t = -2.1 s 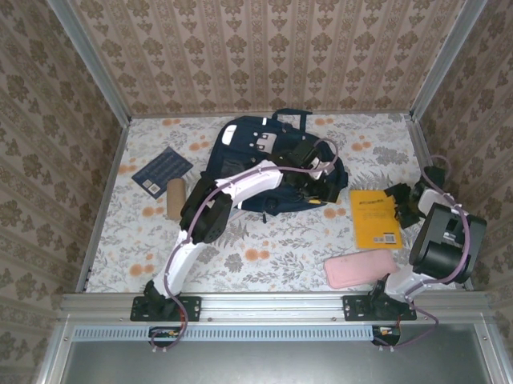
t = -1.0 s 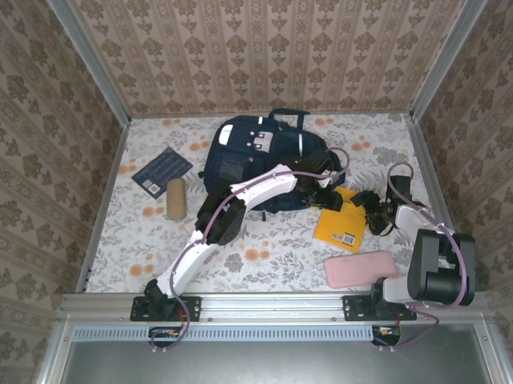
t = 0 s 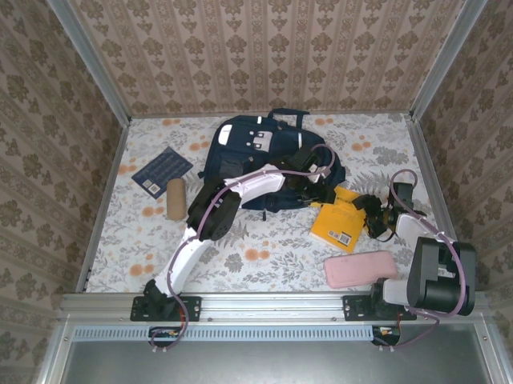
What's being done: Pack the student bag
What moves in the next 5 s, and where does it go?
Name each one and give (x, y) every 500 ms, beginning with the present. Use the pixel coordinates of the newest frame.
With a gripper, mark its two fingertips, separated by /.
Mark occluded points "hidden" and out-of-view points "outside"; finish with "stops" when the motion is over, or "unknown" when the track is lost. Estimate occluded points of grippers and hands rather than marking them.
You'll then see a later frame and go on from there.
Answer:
yellow book: (340, 219) (341, 218) (342, 217) (341, 209) (337, 193) (333, 177) (337, 173) (341, 170) (338, 169) (335, 180) (329, 177)
robot's left gripper: (324, 207)/(334, 205) (325, 206)/(334, 205) (339, 206)/(344, 204) (341, 206)/(342, 206) (336, 174)/(336, 174) (329, 170)/(330, 169) (329, 166)/(330, 165) (337, 162)/(338, 162) (330, 160)/(331, 160) (306, 165)/(317, 160) (308, 174)/(316, 163)
robot's right gripper: (353, 205)/(362, 224) (352, 205)/(362, 224) (353, 205)/(363, 224) (362, 203)/(374, 223) (365, 189)/(375, 209) (348, 171)/(350, 189) (339, 174)/(341, 192) (338, 171)/(339, 187) (341, 176)/(341, 183) (340, 184)/(340, 187) (334, 183)/(334, 186)

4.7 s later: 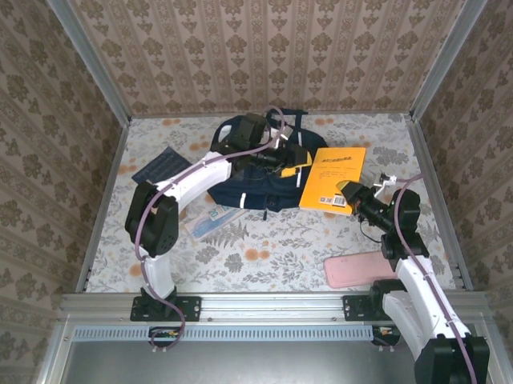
yellow book: (333, 180) (327, 174) (322, 174) (314, 159) (314, 152) (325, 150) (357, 175) (355, 183) (353, 187) (359, 182) (354, 174)
robot's left gripper: (299, 171)/(311, 163) (310, 174)/(318, 161) (311, 155)/(312, 153) (299, 147)/(299, 144) (294, 137)/(294, 134) (293, 145)/(294, 137) (294, 144)/(306, 139) (299, 160)/(309, 156) (305, 161)/(313, 158) (307, 157)/(307, 157) (286, 127)/(286, 127)
robot's right gripper: (338, 185)/(338, 187) (333, 180)/(333, 182) (330, 179)/(330, 181) (331, 166)/(332, 178) (322, 157)/(322, 169) (329, 159)/(330, 162) (355, 181)/(358, 184) (356, 185)/(359, 188) (353, 191)/(355, 194) (357, 190)/(359, 193) (363, 185)/(367, 188)

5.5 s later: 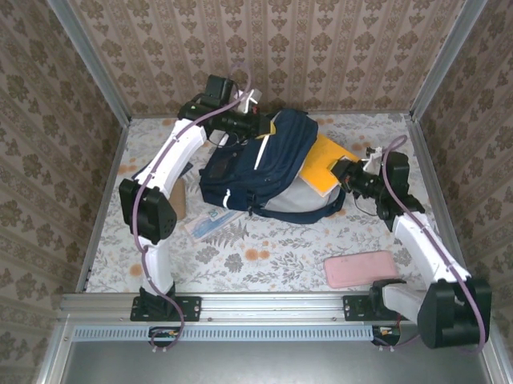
yellow book: (325, 165) (305, 168) hidden hidden hidden hidden hidden hidden hidden hidden hidden
pink pencil case: (361, 269) (361, 269) (361, 269) (361, 269) (361, 269) (361, 269) (361, 269) (356, 257) (354, 252) (354, 252) (353, 247)
robot's left gripper: (275, 132)/(275, 132) (271, 125)/(271, 125) (272, 123)/(272, 123) (271, 121)/(271, 121) (269, 119)/(269, 119) (289, 139)/(289, 139) (287, 142)/(287, 142) (287, 142)/(287, 142) stops
robot's right gripper: (328, 167)/(329, 170) (306, 170)/(307, 173) (280, 154)/(281, 156) (271, 149)/(280, 160) (300, 156)/(316, 166) (339, 199)/(365, 219) (348, 248)/(370, 272) (340, 240)/(359, 265) (334, 222)/(357, 242) (319, 244)/(346, 257) (337, 251)/(363, 270)

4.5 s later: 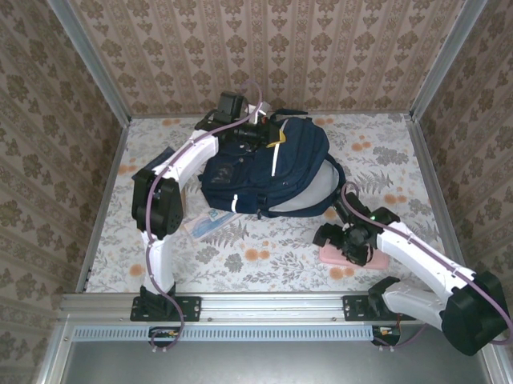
pink pencil case: (354, 252) (353, 247) (351, 236) (349, 230) (349, 228) (348, 227) (349, 226) (349, 226) (346, 224) (339, 217) (329, 202)
robot's left gripper: (284, 140)/(284, 140) (284, 139)/(284, 139) (283, 139)/(283, 139) (284, 138)/(284, 138) (284, 138)/(284, 138) (283, 137)/(283, 137) (280, 139)/(286, 134) (298, 187)/(311, 185) (306, 224)/(320, 227) (319, 227)/(323, 228) (303, 214)/(307, 214)
robot's right gripper: (319, 244)/(346, 258) (337, 251)/(363, 269) (342, 223)/(364, 243) (346, 208)/(364, 232) (349, 209)/(360, 235) (346, 211)/(358, 235) (348, 211)/(358, 233) (348, 211)/(357, 234) (346, 210)/(353, 232) (343, 207)/(350, 229) (347, 195)/(360, 221)

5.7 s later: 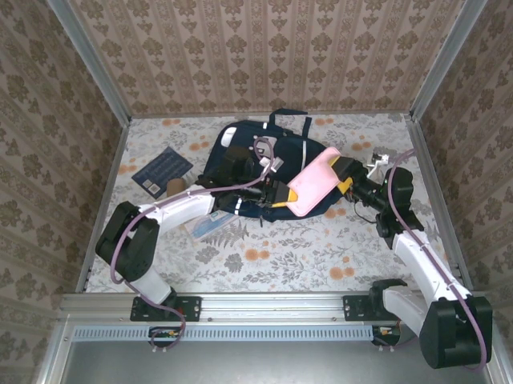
navy backpack: (273, 172) (273, 172) (273, 172) (273, 172) (273, 172) (273, 171) (274, 165) (275, 163) (274, 161) (273, 163) (275, 169)
pink pencil case: (316, 182) (326, 183) (337, 184) (347, 198) (349, 206) (352, 207) (356, 196) (344, 179) (324, 163) hidden hidden
robot's left gripper: (294, 201)/(296, 200) (298, 195)/(300, 192) (283, 178)/(292, 173) (286, 167)/(297, 164) (309, 169)/(317, 167) (308, 165)/(308, 165) (295, 134)/(295, 134) (294, 133)/(294, 133) (292, 126)/(292, 126) (286, 123)/(286, 123) (284, 135)/(294, 128)
robot's right gripper: (330, 162)/(334, 176) (336, 165)/(336, 168) (350, 174)/(352, 178) (361, 192)/(365, 197) (362, 200)/(366, 205) (363, 200)/(367, 204) (369, 191)/(373, 196) (362, 168)/(364, 173) (307, 148)/(308, 152) (295, 152)/(304, 169) (338, 158)/(353, 177)

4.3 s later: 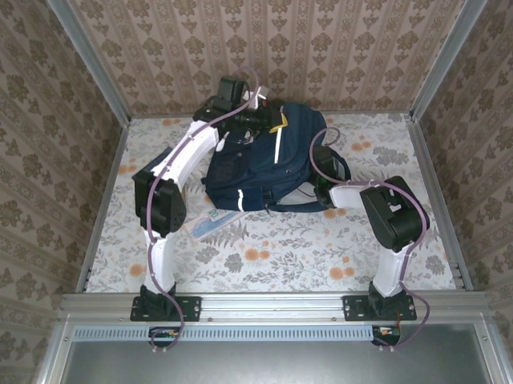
brown glasses case: (176, 199) (176, 199) (176, 199) (176, 199) (182, 199) (196, 197) (210, 195) (221, 194) (227, 195) (240, 191) (343, 167)
robot's left gripper: (287, 124)/(287, 124) (285, 127)/(288, 123) (231, 134)/(247, 128) (170, 183)/(192, 176) (166, 201)/(188, 196) (171, 199)/(185, 195) (184, 181)/(195, 170) (211, 191)/(220, 178) (220, 197)/(229, 184) (224, 187)/(239, 171) (272, 141)/(292, 137)
robot's right gripper: (279, 147)/(287, 162) (316, 153)/(328, 171) (331, 165)/(351, 181) (298, 182)/(322, 191) (296, 192)/(319, 200) (293, 191)/(315, 199) (251, 204)/(271, 202) (221, 210)/(240, 207) (221, 213)/(231, 210) (239, 204)/(246, 202) (334, 181)/(341, 185)

